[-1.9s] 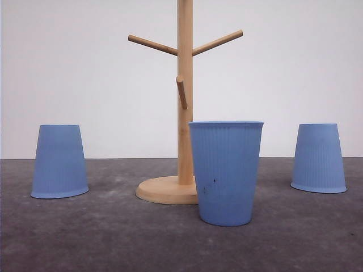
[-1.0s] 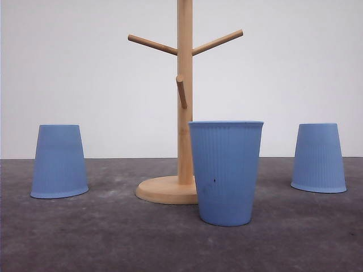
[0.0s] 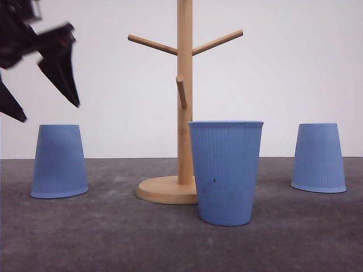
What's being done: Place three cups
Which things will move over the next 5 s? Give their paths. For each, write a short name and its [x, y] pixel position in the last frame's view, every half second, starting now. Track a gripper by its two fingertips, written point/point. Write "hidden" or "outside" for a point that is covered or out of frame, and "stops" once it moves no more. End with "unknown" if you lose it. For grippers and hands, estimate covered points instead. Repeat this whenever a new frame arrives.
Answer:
blue ribbed cup: [60, 162] [59, 160] [57, 154] [54, 107] [56, 45] [98, 31] [136, 54] [137, 57] [138, 60] stops
robot's left gripper: [31, 119]/[70, 108] [46, 149]/[81, 142] [53, 150]/[77, 146] [40, 99]/[64, 86] [38, 32]/[52, 7] [87, 33]/[96, 7] [125, 63]/[135, 35] [123, 71]/[137, 32] [71, 56]/[93, 24] [10, 57]/[35, 29] [8, 55]/[33, 28]
robot's right gripper: outside outside outside outside outside outside outside outside outside [358, 51]/outside [316, 99]/[360, 110]

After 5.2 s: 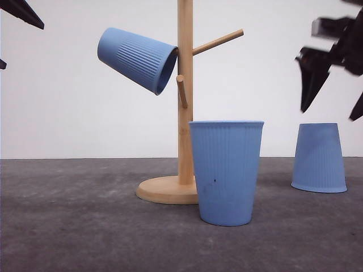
blue ribbed cup: [319, 159] [319, 157] [325, 115] [320, 53] [287, 21] [247, 37] [234, 56] stops
blue ribbed cup: [226, 172] [226, 172] [226, 172] [226, 172] [226, 172] [226, 172] [226, 172] [226, 172] [226, 172] [226, 172] [232, 125]
robot's left gripper: [8, 55]/[33, 28] [8, 55]/[33, 28] [8, 55]/[33, 28] [6, 55]/[32, 29] [6, 55]/[32, 29] [7, 54]/[32, 28] [7, 54]/[32, 28] [6, 55]/[32, 28] [6, 56]/[31, 29] [1, 64]/[28, 37] outside/[26, 44]
robot's right gripper: [305, 117]/[343, 125] [297, 159]/[322, 165] [300, 107]/[320, 121] [311, 34]/[323, 58] outside/[289, 13] [233, 24]/[240, 50] [222, 33]/[233, 71] [248, 19]/[260, 59] [282, 39]/[300, 84] [241, 112]/[272, 149] [241, 161]/[241, 161]

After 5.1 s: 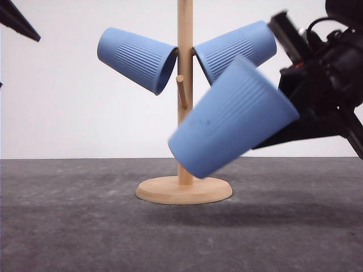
blue ribbed cup: [233, 118] [194, 76] [146, 50] [148, 41] [149, 31] [152, 28] [158, 47] [159, 62] [165, 87] [174, 104] [181, 105]
robot's left gripper: [2, 74]/[28, 41] [58, 89]/[77, 13] [140, 80]/outside [171, 28]/outside [164, 14]/outside [164, 65]/outside [182, 71]/[202, 20] [171, 86]/[180, 49] [193, 109]/[199, 78] [190, 122]/[198, 79] [195, 124]/[206, 77]
robot's right gripper: [237, 149]/[237, 149] [191, 119]/[191, 119] [152, 91]/[152, 91] [133, 36]/[133, 36] [152, 15]/[166, 81] [250, 62]/[257, 101] [273, 75]/[280, 108] [273, 80]/[281, 112] [274, 83]/[283, 115] stops

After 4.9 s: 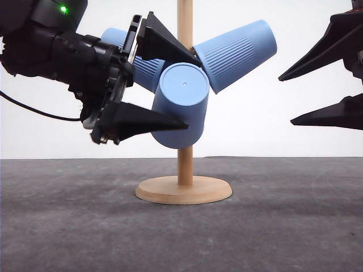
robot's left gripper: [195, 119]/[205, 74] [184, 108]/[202, 54] [89, 88]/[118, 43] outside/[14, 78] [9, 96]/[15, 90] [30, 88]/[30, 88] [5, 85]/[5, 85] outside outside stops
robot's right gripper: [275, 84]/[284, 117] [275, 84]/[284, 117] [278, 102]/[290, 131] [361, 122]/outside outside outside outside outside outside outside outside

